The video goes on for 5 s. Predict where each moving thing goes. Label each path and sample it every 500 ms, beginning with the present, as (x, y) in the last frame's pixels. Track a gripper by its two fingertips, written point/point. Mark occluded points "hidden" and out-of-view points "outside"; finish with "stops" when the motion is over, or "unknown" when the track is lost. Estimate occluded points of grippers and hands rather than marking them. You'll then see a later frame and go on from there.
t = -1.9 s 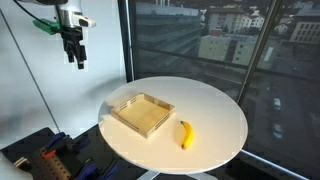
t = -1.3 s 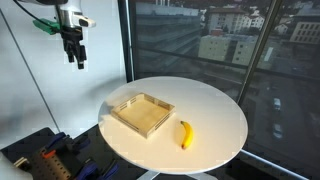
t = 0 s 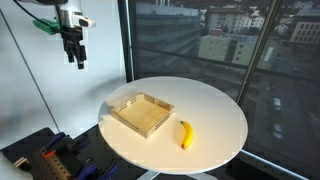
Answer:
gripper: (80, 69)/(72, 63) (80, 69)/(72, 63) (80, 69)/(72, 63) (80, 69)/(72, 63) (80, 69)/(72, 63) (80, 69)/(72, 63) (83, 68)/(75, 62) (89, 67)/(82, 61) (99, 66)/(92, 60) (108, 64)/(101, 58) (116, 63)/(109, 56)

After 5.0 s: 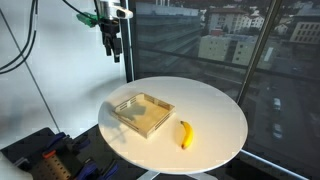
gripper: (116, 63)/(109, 56) (121, 63)/(114, 56) (128, 65)/(121, 58) (133, 66)/(127, 59) (139, 68)/(133, 61) (146, 73)/(140, 65) (156, 78)/(150, 69) (161, 84)/(155, 76) (164, 91)/(158, 82) (167, 92)/(161, 82) (167, 92)/(161, 82)

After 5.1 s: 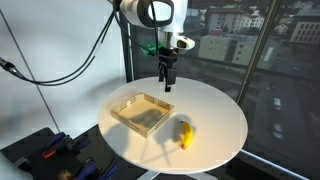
gripper: (167, 91)/(161, 82) (167, 91)/(161, 82) (167, 92)/(161, 83) (171, 91)/(165, 82) (181, 92)/(175, 82) (188, 93)/(181, 84) (191, 96)/(184, 87) (193, 98)/(184, 88) (195, 93)/(183, 85) (196, 91)/(182, 83) (195, 93)/(179, 86)

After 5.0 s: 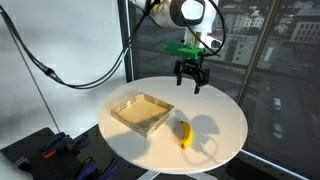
gripper: (195, 93)/(179, 86) (199, 93)/(180, 86) (200, 91)/(181, 86) (201, 87)/(182, 82) stops

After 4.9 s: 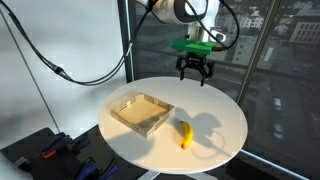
gripper: (201, 85)/(182, 80) (201, 85)/(182, 80) (201, 86)/(182, 80) (202, 84)/(183, 79) (205, 85)/(186, 80) (209, 89)/(191, 84) (211, 92)/(192, 87) (210, 94)/(191, 89) (209, 95)/(190, 91) (206, 98)/(188, 93) (205, 102)/(187, 97)

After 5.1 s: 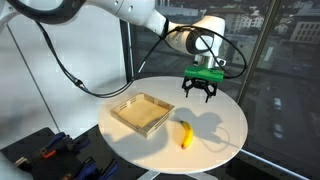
gripper: (206, 102)/(188, 97) (205, 102)/(188, 98) (203, 104)/(187, 100) (201, 106)/(185, 102) (200, 110)/(184, 106) (199, 113)/(183, 109) (199, 115)/(183, 111) (198, 117)/(182, 112) stops

